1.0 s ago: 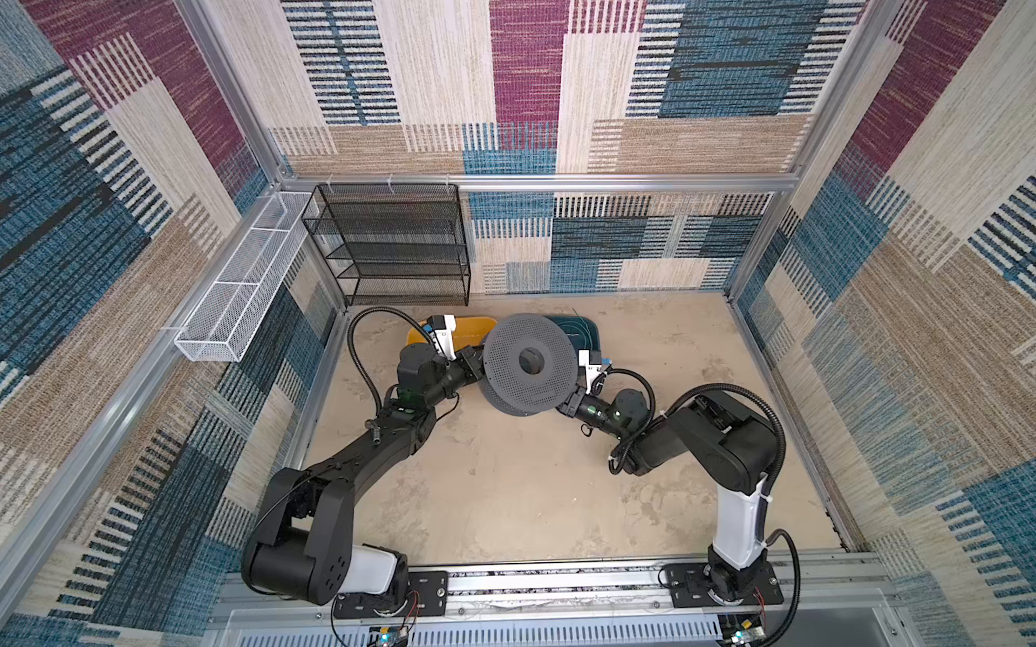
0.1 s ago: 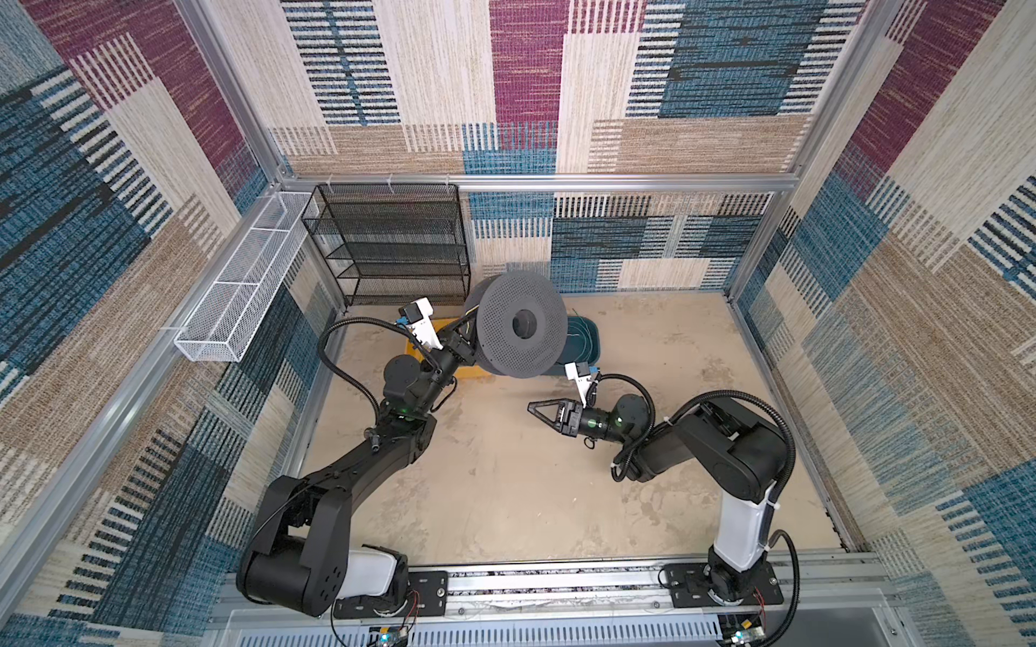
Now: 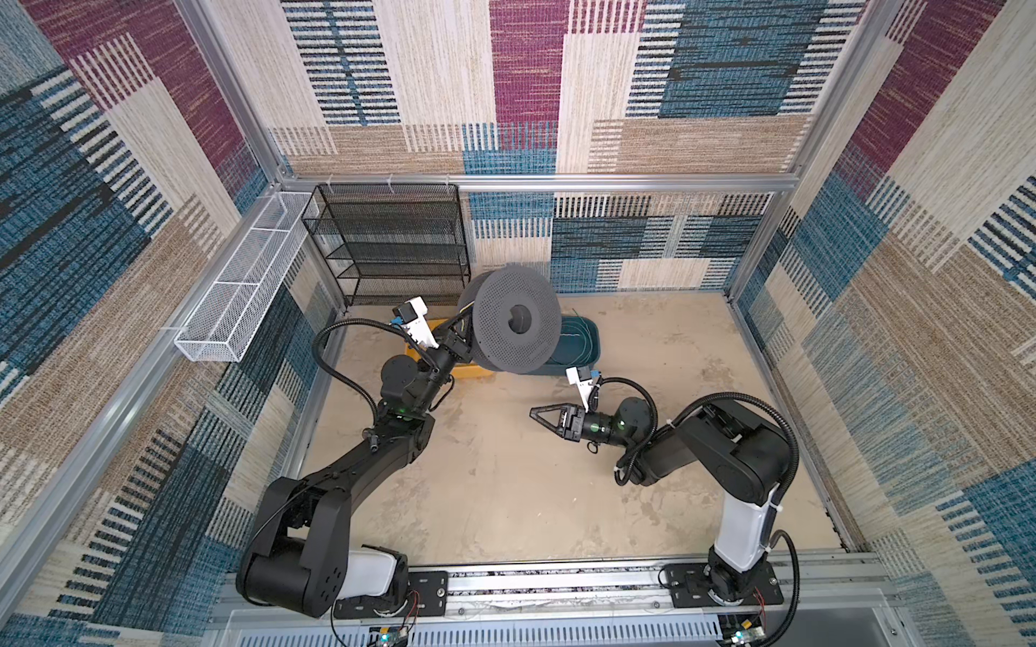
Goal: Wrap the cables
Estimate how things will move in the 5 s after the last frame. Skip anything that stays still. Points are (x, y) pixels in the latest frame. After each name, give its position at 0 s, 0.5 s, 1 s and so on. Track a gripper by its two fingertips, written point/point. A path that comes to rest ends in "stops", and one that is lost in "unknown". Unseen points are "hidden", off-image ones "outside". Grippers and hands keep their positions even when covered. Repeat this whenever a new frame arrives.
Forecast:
grey perforated cable spool: (512, 319) (518, 335) (554, 383) (564, 412) (560, 425) stops
robot's left gripper: (472, 310)/(473, 309) (476, 314)/(478, 314) (550, 374)/(552, 376) (588, 418)/(588, 419) (586, 433)/(582, 444) (575, 441)/(572, 484) (563, 426)/(574, 479) (516, 414)/(551, 456) (438, 397)/(483, 408) (396, 401)/(439, 402) (388, 393)/(429, 391)
robot's right gripper: (532, 412)/(532, 411) (572, 401)/(578, 399) (630, 370)/(650, 372) (642, 372)/(664, 376) (639, 377)/(663, 381) (636, 378)/(661, 381) (630, 366)/(658, 369) (632, 341)/(665, 349) (644, 374)/(688, 364) (652, 393)/(697, 384) (650, 395)/(694, 387)

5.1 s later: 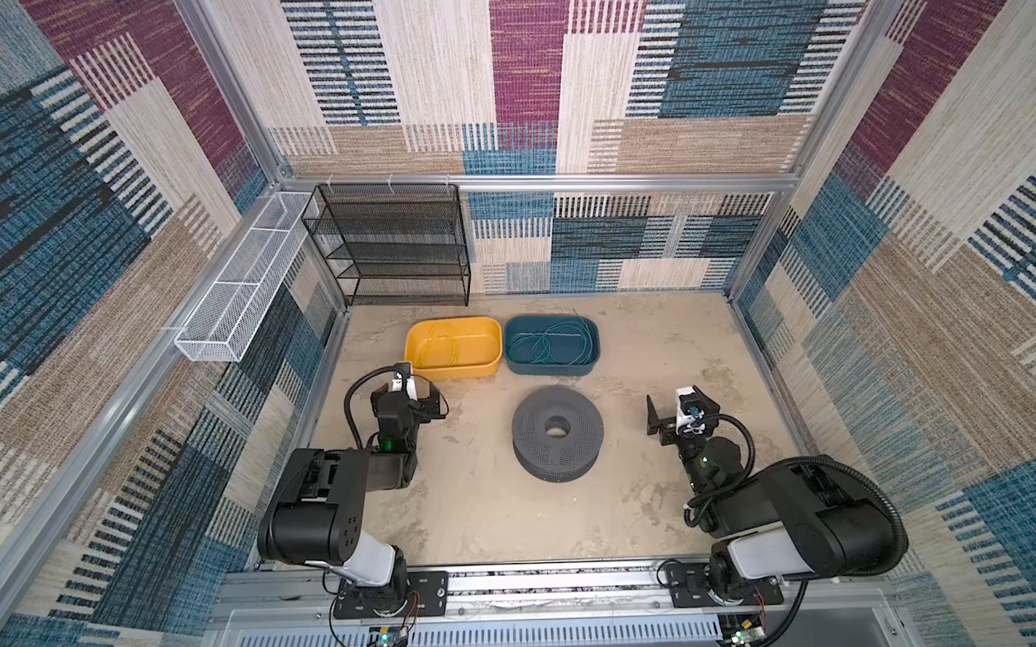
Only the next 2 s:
robot's right gripper: (650, 396)/(693, 388) (674, 369)/(716, 369) (666, 375)/(707, 374) stops

